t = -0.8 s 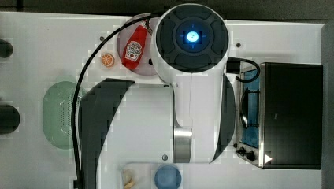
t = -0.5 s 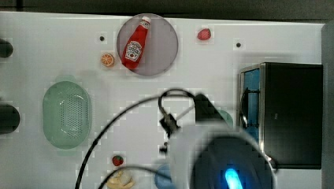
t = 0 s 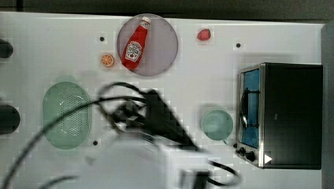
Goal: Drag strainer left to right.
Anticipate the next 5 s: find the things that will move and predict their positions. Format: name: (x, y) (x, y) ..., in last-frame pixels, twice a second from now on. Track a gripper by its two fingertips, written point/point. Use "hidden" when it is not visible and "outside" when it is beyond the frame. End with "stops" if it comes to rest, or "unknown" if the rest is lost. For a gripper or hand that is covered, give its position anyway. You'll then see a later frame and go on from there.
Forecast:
green oval strainer: (67, 115) (67, 115) (67, 115) (68, 115) (72, 114) (76, 113) (82, 113) (96, 115) (119, 111) (140, 109) (153, 111)
gripper: (158, 145)/(133, 112) (68, 136)/(51, 110) (51, 143)/(46, 117) (75, 128)/(75, 106) (91, 126)/(92, 105) (96, 122)/(97, 102) (100, 122)/(101, 101) (115, 127)/(116, 106) (135, 121)/(136, 100) (156, 118)/(157, 98) (170, 121)/(170, 100)

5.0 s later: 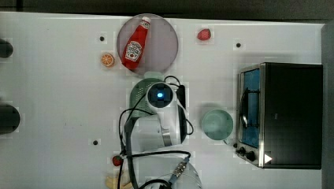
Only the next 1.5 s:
green oval strainer: (152, 111) (163, 112) (173, 113) (184, 114)
gripper: (169, 121)/(169, 100) (184, 121)/(184, 101) (197, 124)/(198, 104) (195, 123)/(190, 102)

